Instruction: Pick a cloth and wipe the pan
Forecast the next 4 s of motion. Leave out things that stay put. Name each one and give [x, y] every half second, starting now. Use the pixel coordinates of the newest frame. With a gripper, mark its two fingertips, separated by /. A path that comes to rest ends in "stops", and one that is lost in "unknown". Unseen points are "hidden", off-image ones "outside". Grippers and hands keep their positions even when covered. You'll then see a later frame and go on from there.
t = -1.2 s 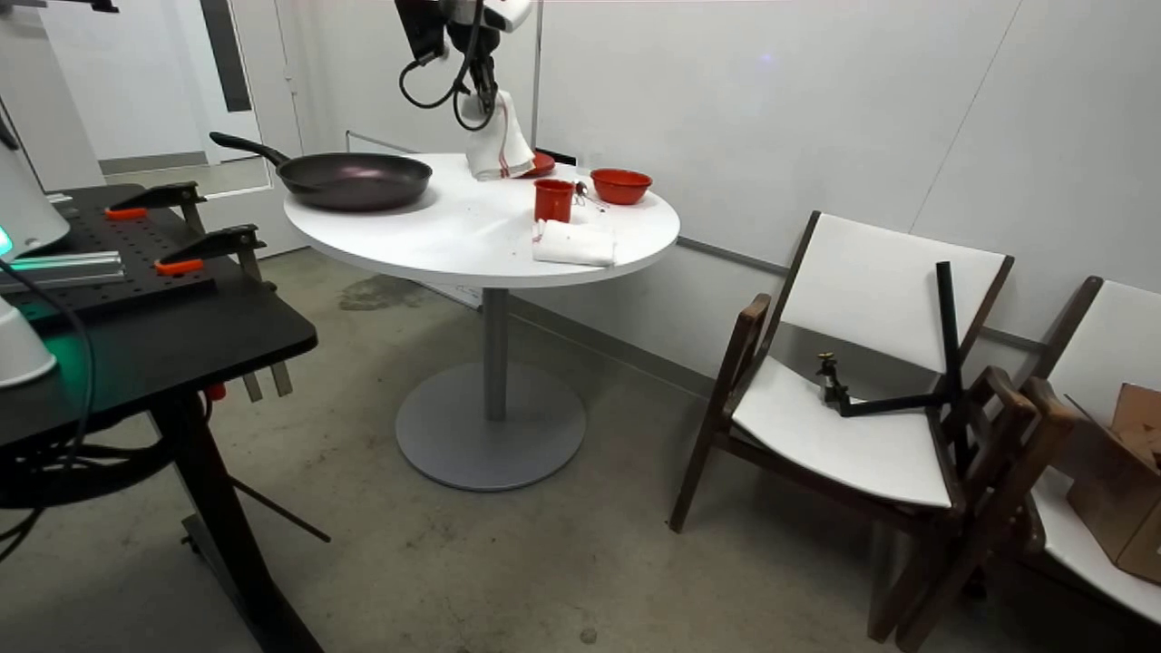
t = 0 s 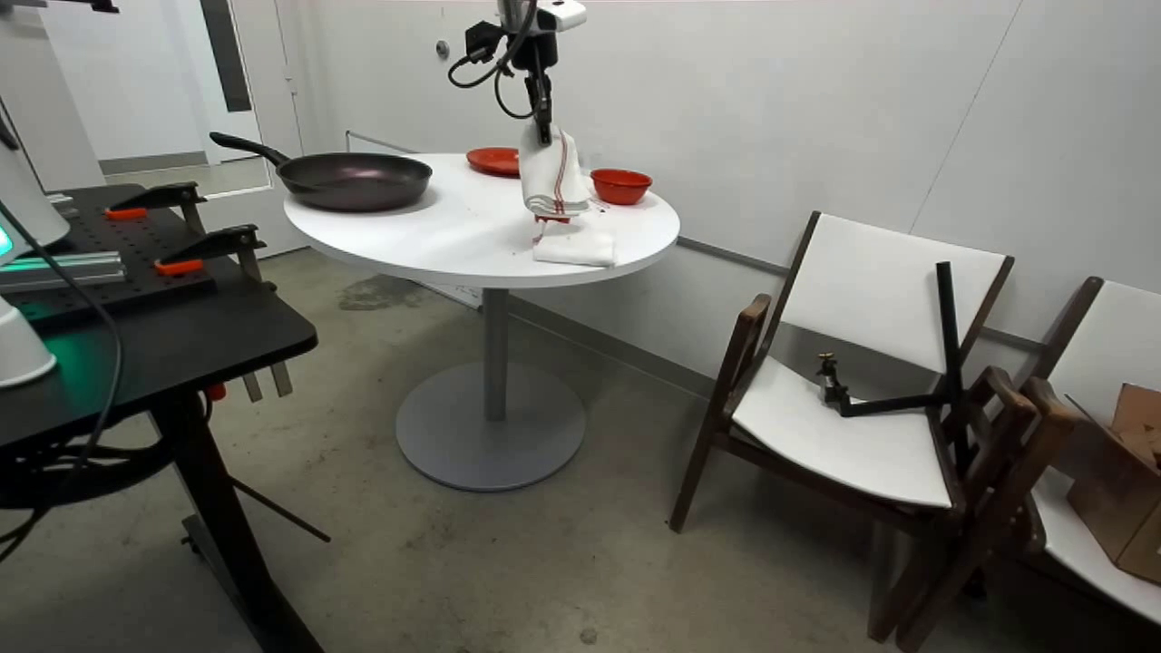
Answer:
white cloth with red stripes: [551, 174] [570, 186] [582, 196] [578, 204] [573, 209] [567, 212] [560, 215] stops
gripper: [546, 146]/[545, 144] [566, 159]/[566, 159] [577, 170]/[576, 170] [572, 176]/[572, 176] [555, 194]/[554, 193] [534, 202]/[534, 201] [536, 205]/[531, 196] [539, 188]/[530, 174] [511, 144]/[497, 127]

